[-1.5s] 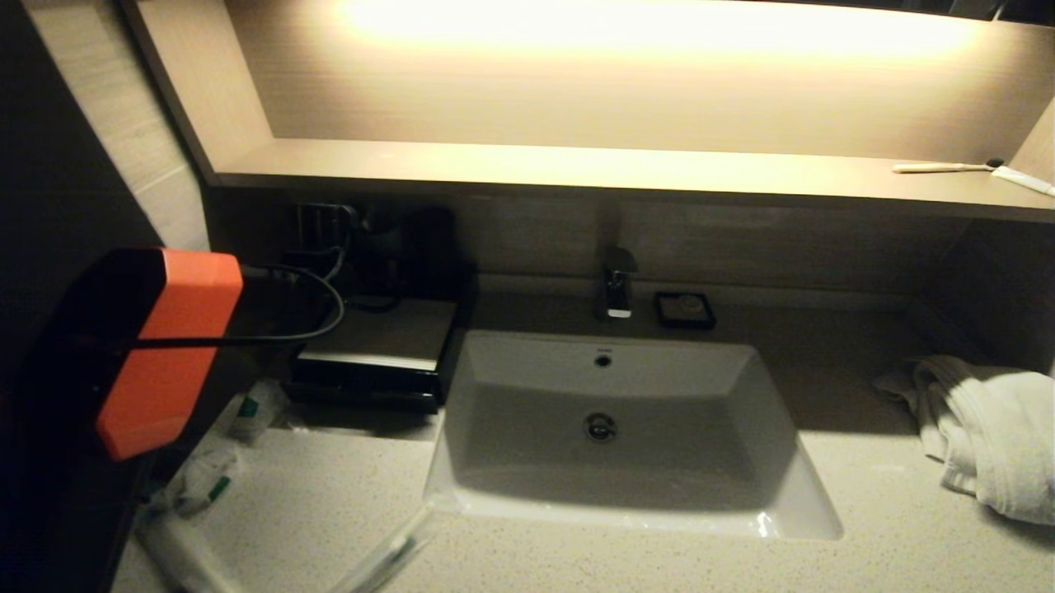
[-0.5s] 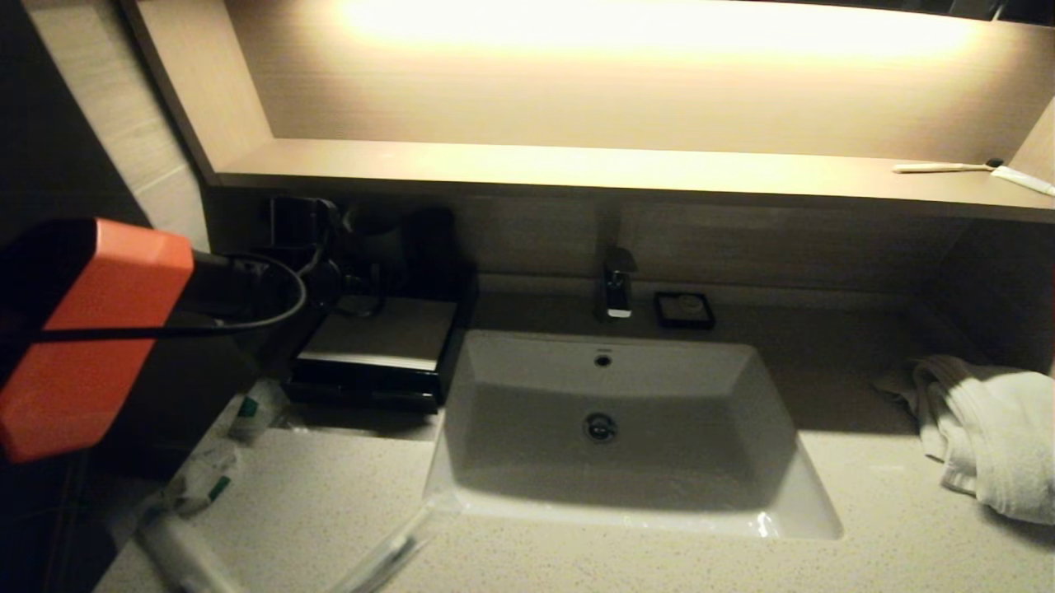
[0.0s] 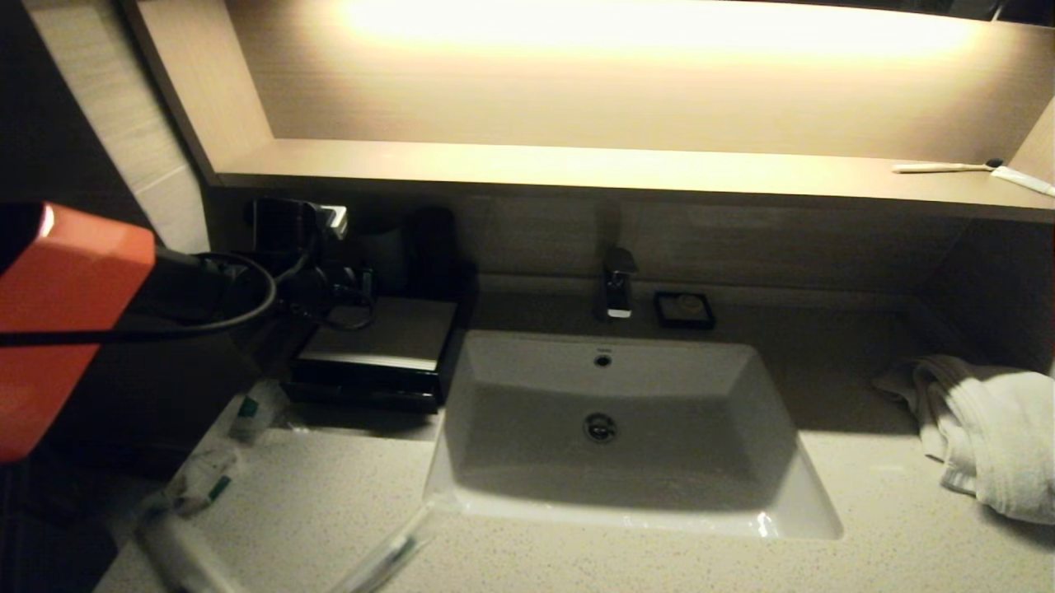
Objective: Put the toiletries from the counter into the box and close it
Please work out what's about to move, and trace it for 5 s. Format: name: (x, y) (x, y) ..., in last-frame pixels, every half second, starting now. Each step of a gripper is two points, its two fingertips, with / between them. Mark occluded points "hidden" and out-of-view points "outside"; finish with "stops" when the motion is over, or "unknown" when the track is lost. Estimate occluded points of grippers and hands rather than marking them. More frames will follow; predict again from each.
robot's left gripper: (350, 280)/(380, 283) (370, 283)/(372, 283) (378, 276)/(379, 276) (381, 272)/(383, 272) (380, 272)/(382, 272) (381, 272)/(382, 272) (383, 269)/(384, 269) (381, 273)/(382, 274) (371, 277)/(372, 277) (346, 280)/(348, 280) (326, 307)/(328, 308)

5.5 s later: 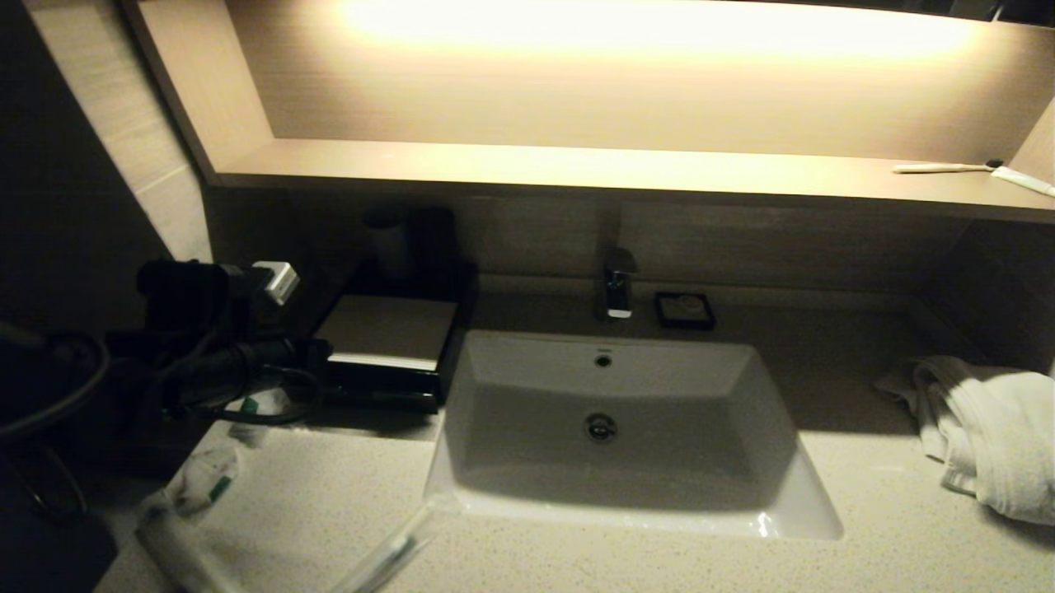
robot's left gripper: (325, 350)/(327, 350) (323, 376)/(325, 376) (332, 382)/(334, 382) (338, 394)/(340, 394) (341, 408)/(343, 408) (346, 409)/(348, 410) (348, 401)/(350, 401) (352, 402)/(354, 402) (354, 398)/(356, 399) (357, 395)/(358, 396) (360, 391)/(361, 392)

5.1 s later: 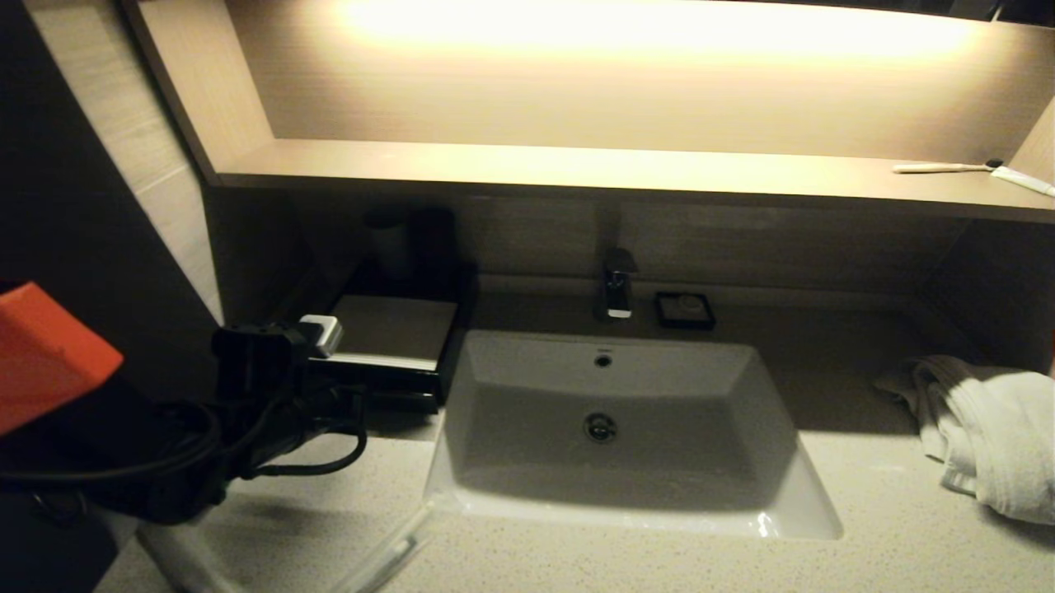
black box drawer: (373, 361) (373, 361) (373, 361) (372, 362) (369, 368) (367, 374) (361, 387) (353, 404) (347, 415) (344, 422) (341, 427)
robot's left gripper: (360, 391)/(362, 391) (363, 388)/(365, 388) (365, 388)/(367, 388) (367, 388)/(369, 388) (365, 394)/(367, 394) (358, 407)/(360, 407) (352, 420)/(354, 420) (340, 442)/(342, 442) (329, 457)/(331, 457) (325, 460)/(327, 460) (322, 420)/(324, 420)

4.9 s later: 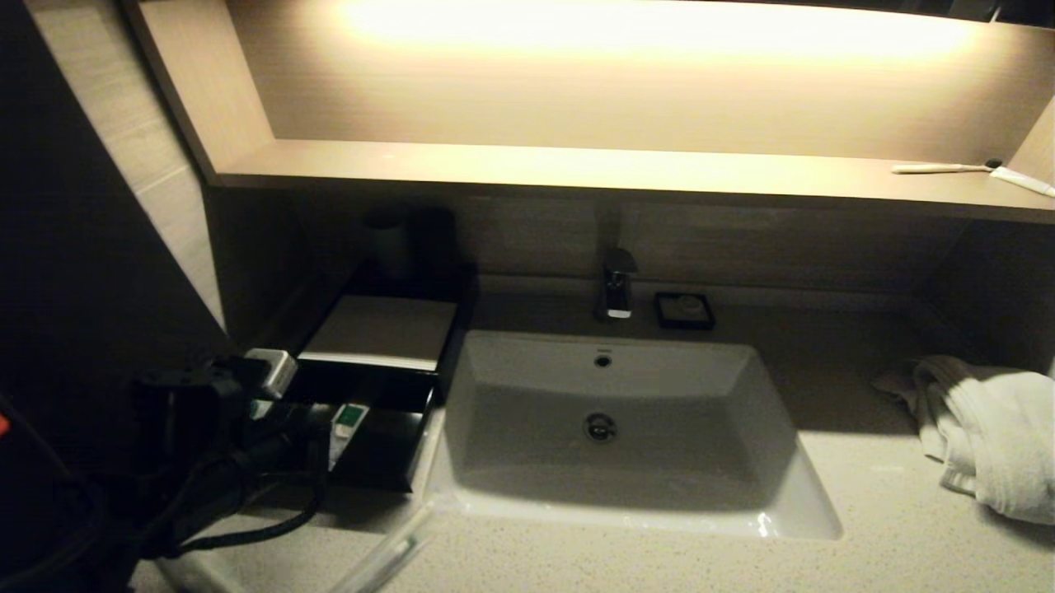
robot's left gripper: (324, 428)/(326, 429) (303, 423)/(305, 423) (257, 510)/(260, 511) outside outside outside outside (289, 588)/(290, 590) (313, 563)/(313, 566) (319, 563)/(319, 566) (345, 552)/(345, 555)

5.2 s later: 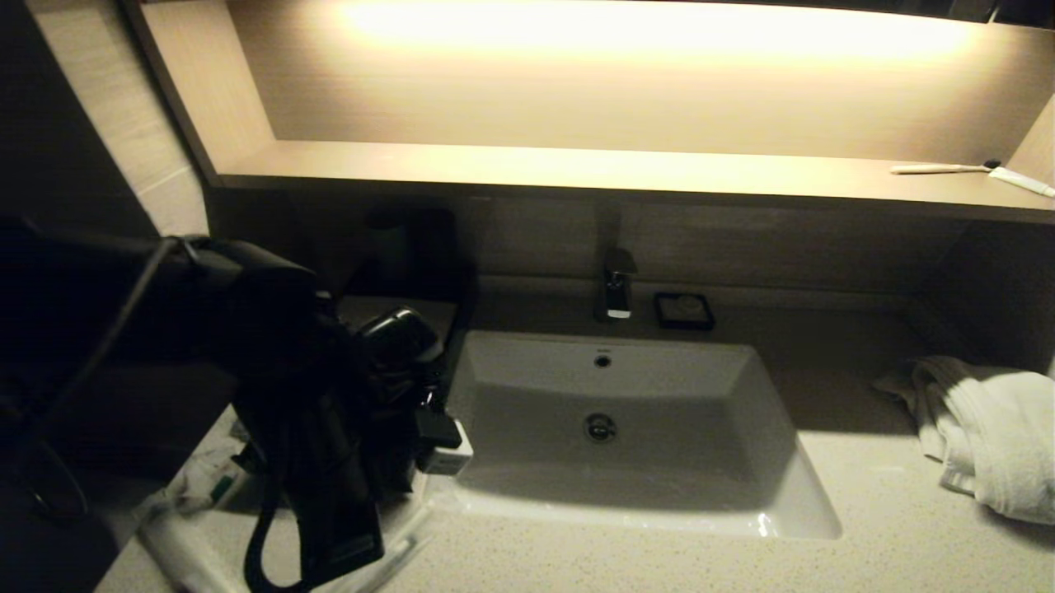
robot's left gripper: (360, 546)/(361, 549) (378, 528)/(379, 530) (381, 525)/(381, 528) (386, 526)/(386, 528) (380, 527)/(381, 529) (376, 525)/(377, 528) (365, 504)/(383, 563) (361, 502)/(385, 583) (358, 505)/outside (356, 513)/outside (357, 522)/outside

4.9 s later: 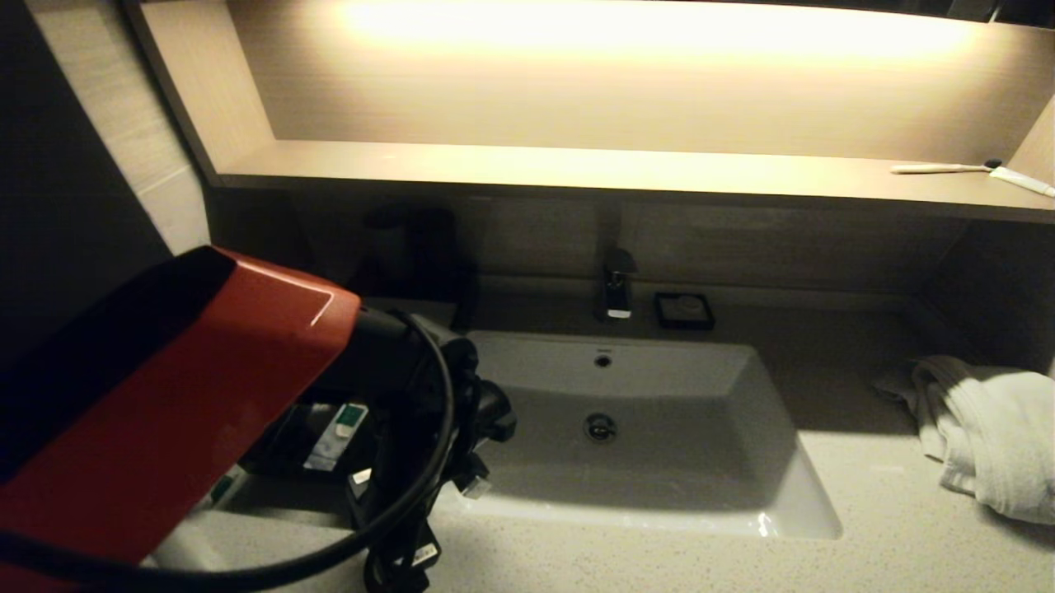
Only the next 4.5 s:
long wrapped toiletry packet: (381, 560) (381, 560) (384, 560) (387, 554) (389, 545) (388, 528) (370, 482) (320, 444) (298, 441) (295, 448)
robot's left gripper: (357, 521)/outside (358, 525)/outside (358, 525)/outside (364, 545)/outside (372, 563)/(374, 568) (377, 540)/(378, 545) (365, 483)/(368, 486) (306, 433)/(309, 436) (294, 446)/(297, 449) (289, 453)/(292, 455)

